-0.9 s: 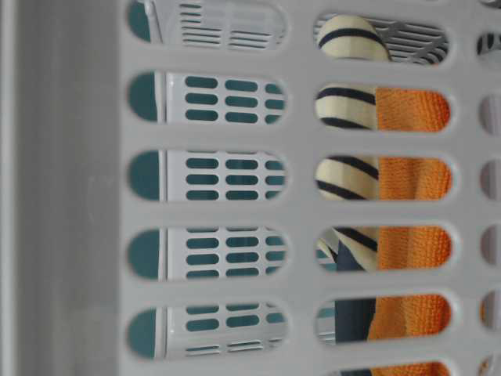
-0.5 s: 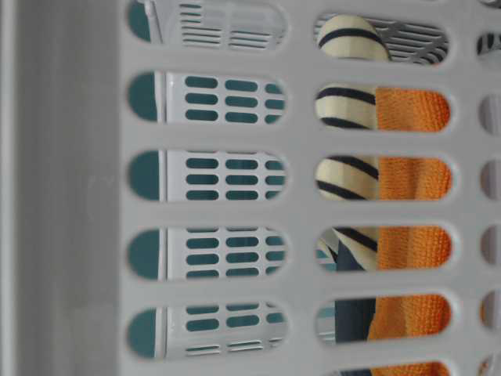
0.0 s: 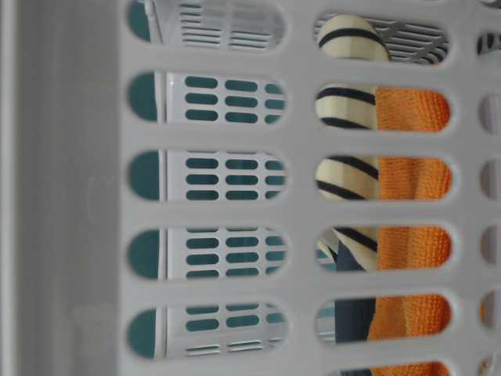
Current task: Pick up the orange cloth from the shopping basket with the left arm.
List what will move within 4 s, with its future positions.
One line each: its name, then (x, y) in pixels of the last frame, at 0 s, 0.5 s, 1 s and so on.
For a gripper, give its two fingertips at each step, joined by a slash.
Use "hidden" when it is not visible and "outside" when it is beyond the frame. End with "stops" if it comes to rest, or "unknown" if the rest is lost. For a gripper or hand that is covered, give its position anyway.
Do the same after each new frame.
black two-finger gripper: outside outside (365, 201)/(386, 222) (474, 210)/(498, 230) (478, 205)/(481, 215) outside outside outside outside

